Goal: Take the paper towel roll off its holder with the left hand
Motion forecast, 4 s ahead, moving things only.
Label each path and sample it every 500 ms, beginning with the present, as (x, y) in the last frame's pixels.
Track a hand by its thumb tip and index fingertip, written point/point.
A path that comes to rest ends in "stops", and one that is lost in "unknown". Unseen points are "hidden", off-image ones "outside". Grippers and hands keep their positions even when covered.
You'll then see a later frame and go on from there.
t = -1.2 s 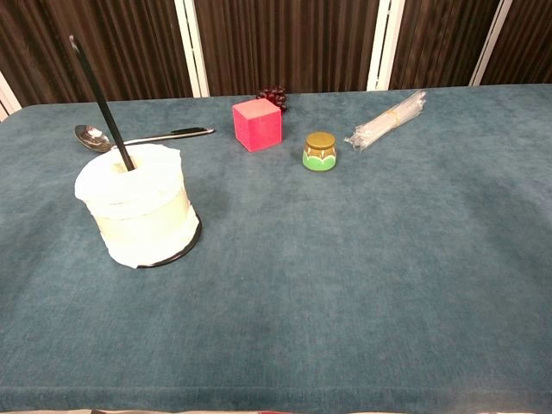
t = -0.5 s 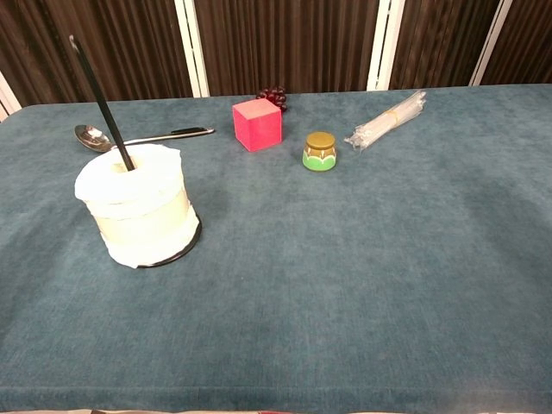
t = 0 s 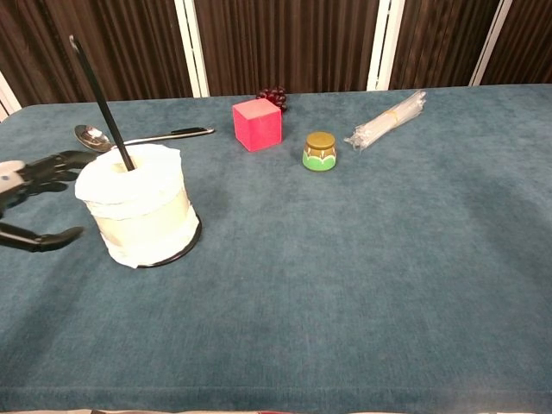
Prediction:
white paper towel roll: (139, 204) (147, 199) (141, 189) (115, 137) (43, 32) hidden (2, 221) (2, 231) (2, 239)
black wire paper towel holder: (133, 171) (140, 167) (138, 163) (134, 162) (118, 155) stops
left robot hand: (84, 229)/(97, 155) (127, 218)/(127, 145) (130, 201)/(121, 137) (97, 148)/(85, 81) outside outside outside outside outside

